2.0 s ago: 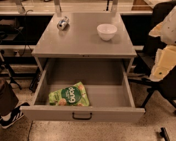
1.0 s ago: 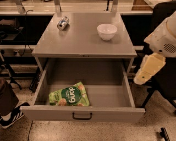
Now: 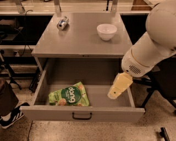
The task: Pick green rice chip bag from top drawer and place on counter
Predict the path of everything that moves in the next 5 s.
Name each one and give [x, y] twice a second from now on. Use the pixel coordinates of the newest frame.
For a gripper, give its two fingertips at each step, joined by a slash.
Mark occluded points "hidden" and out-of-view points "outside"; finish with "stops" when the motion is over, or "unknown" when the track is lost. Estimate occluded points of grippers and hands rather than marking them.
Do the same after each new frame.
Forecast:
robot gripper: [111, 97]/[124, 61] [106, 98]/[119, 65] [97, 99]/[111, 69] [88, 101]/[101, 74] [85, 102]/[98, 76] [83, 102]/[96, 77] [77, 100]/[90, 77] [71, 99]/[83, 78] [65, 97]/[77, 79] [64, 97]/[77, 79] [63, 96]/[75, 81]

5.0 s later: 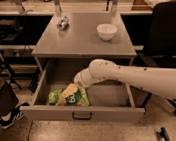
green rice chip bag: [70, 96] [70, 96] [69, 96] [68, 96] [67, 96] [68, 94] [71, 84] [77, 71] [82, 58] [79, 49] [73, 39]
robot gripper: [63, 96]/[75, 81] [62, 98]/[73, 83] [62, 99]/[71, 87] [61, 100]/[68, 90] [61, 99]/[64, 94] [62, 95]/[65, 91] [65, 85]/[68, 82] [73, 71]/[75, 68] [77, 59]/[79, 55] [74, 49]/[76, 45] [68, 38]/[70, 35]

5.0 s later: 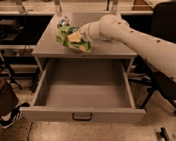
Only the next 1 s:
green rice chip bag: [73, 39] [69, 33] [69, 32]
robot gripper: [68, 38]/[70, 35] [65, 31]/[67, 28] [65, 31]/[67, 28]

